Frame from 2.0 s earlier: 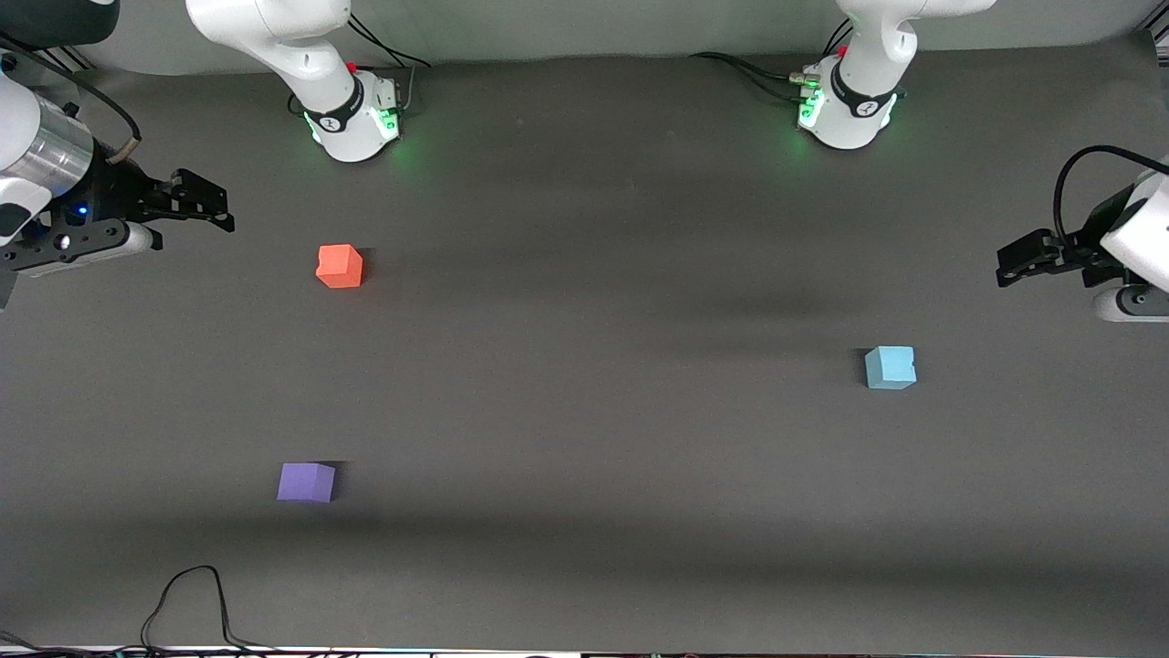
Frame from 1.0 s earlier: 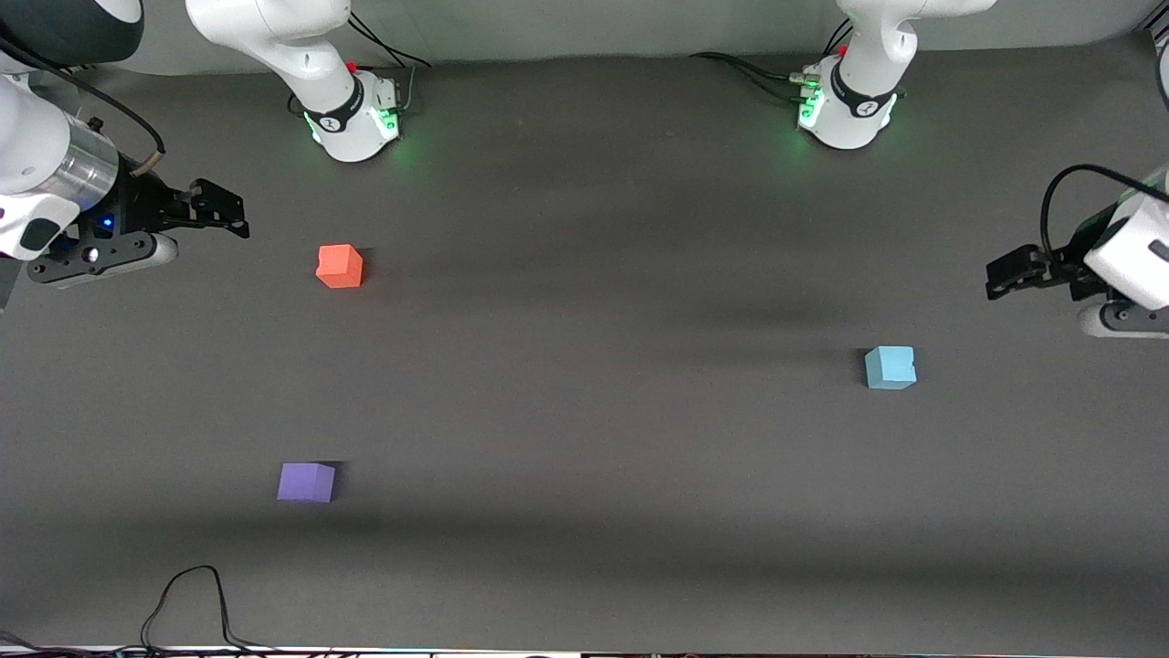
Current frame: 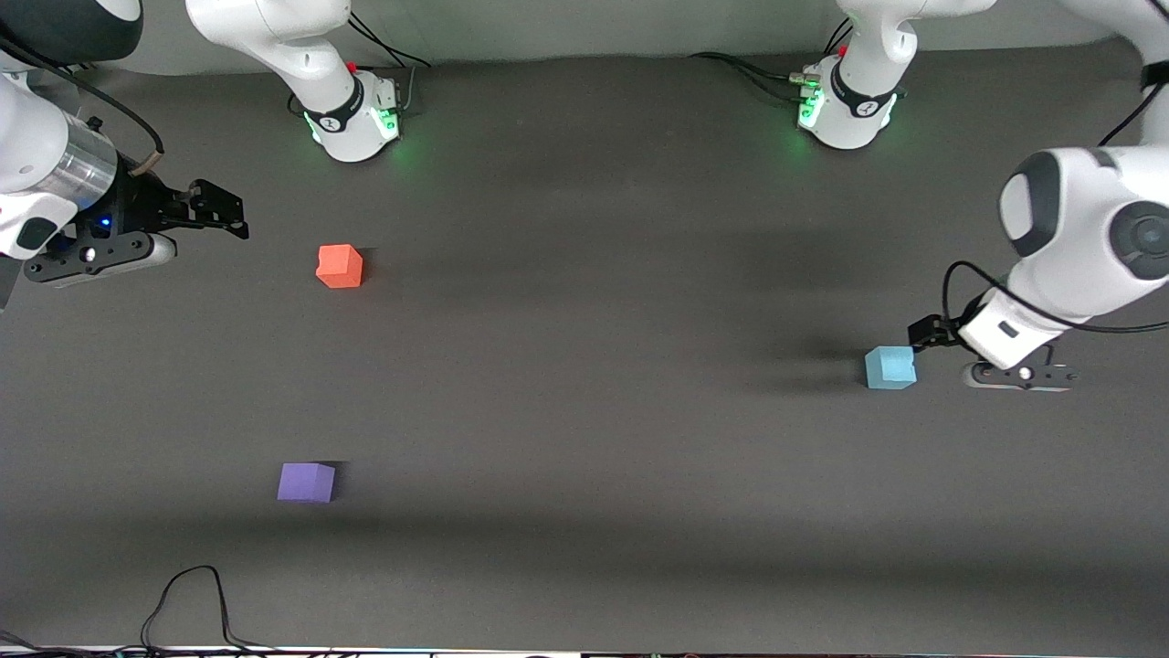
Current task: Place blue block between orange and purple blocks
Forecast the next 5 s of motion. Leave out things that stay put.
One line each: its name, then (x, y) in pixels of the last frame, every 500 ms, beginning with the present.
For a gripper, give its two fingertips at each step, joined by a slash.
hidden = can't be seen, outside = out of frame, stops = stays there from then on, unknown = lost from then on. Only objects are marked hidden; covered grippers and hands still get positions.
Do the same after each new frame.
light blue block: (891, 367) (891, 367) (891, 367) (891, 367) (939, 373) (839, 347) (703, 324) hidden hidden hidden (568, 329)
robot's left gripper: (915, 348)/(975, 351) (885, 368)/(939, 371) (868, 374)/(918, 377) (875, 371)/(904, 373) (918, 376)/(952, 378) (880, 362)/(918, 358) (655, 324)/(689, 316) (556, 311)/(586, 306) (550, 327)/(576, 325) (544, 337)/(589, 332) (553, 335)/(606, 327)
robot's right gripper: (179, 250)/(245, 233) (194, 255)/(260, 238) (199, 254)/(265, 237) (200, 255)/(265, 239) (200, 256)/(265, 240) (202, 256)/(267, 240) (216, 254)/(282, 239) (218, 256)/(284, 242) (226, 262)/(292, 247) stops

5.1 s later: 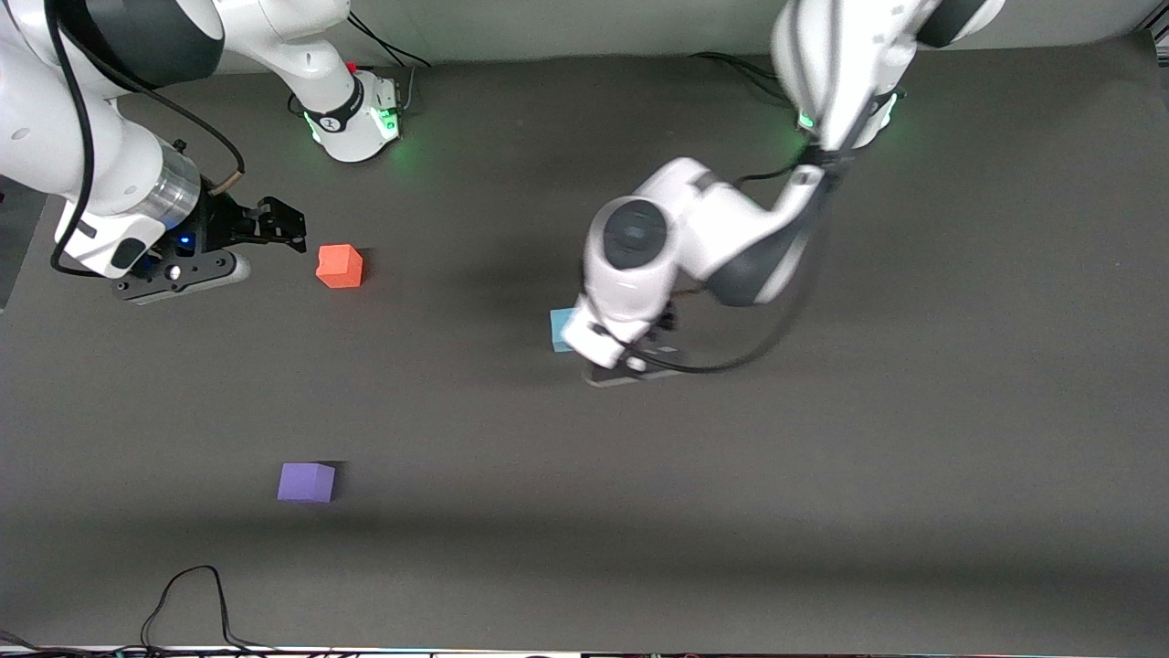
light blue block: (568, 329) (568, 329) (568, 329) (568, 329) (568, 329) (568, 329) (568, 329) (568, 329) (566, 331) (511, 309) (435, 271)
robot's left gripper: (593, 347)/(649, 337) (809, 347)/(872, 335) (965, 313)/(1035, 306) (1009, 295)/(1084, 290) (1013, 271)/(1091, 267) (1011, 265)/(1090, 261) (1008, 269)/(1087, 265) stops
robot's right gripper: (237, 263)/(302, 247) (317, 246)/(382, 234) (474, 210)/(540, 203) (495, 231)/(557, 222) (524, 275)/(578, 265) (537, 312)/(584, 303) (538, 327)/(583, 319) (548, 328)/(586, 325) (557, 333)/(583, 332) (497, 308)/(528, 308) (414, 256)/(451, 254)

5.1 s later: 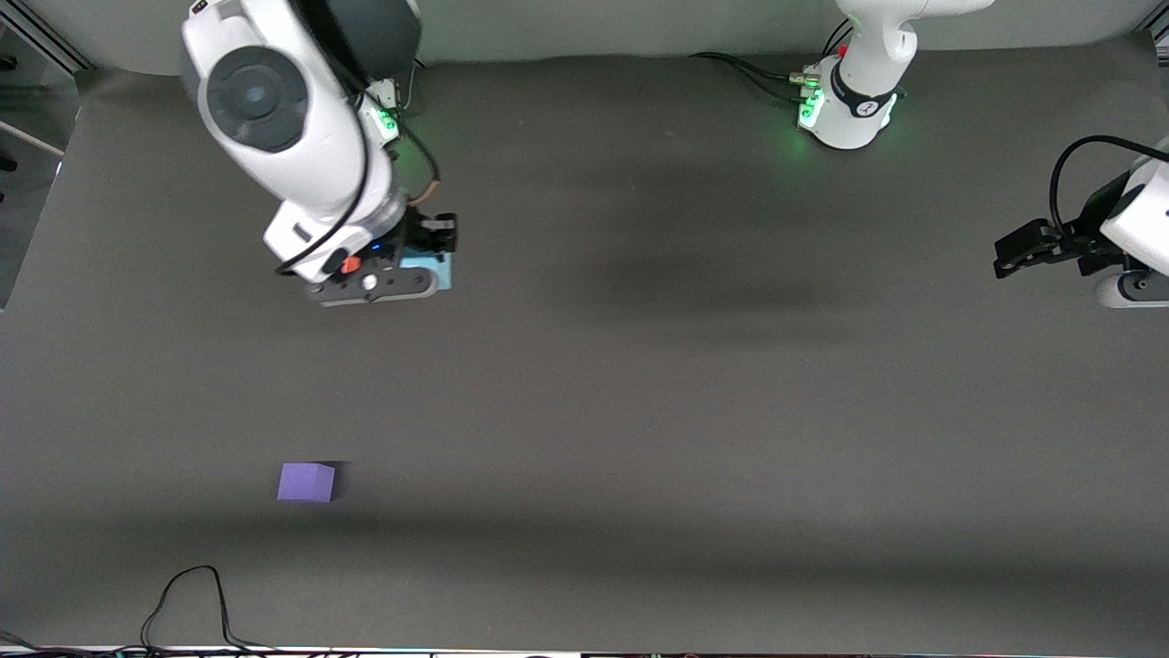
light blue block: (424, 265) (267, 285) (239, 301) (284, 340) (317, 369) (327, 380) stops
robot's right gripper: (401, 259)/(438, 256) (240, 282)/(276, 273) (208, 290)/(243, 279) (274, 346)/(303, 338) (297, 372)/(325, 365) (311, 382)/(339, 377) (301, 376)/(349, 365) (283, 349)/(333, 332) (241, 287)/(302, 267) (236, 268)/(301, 248) (211, 267)/(276, 249)

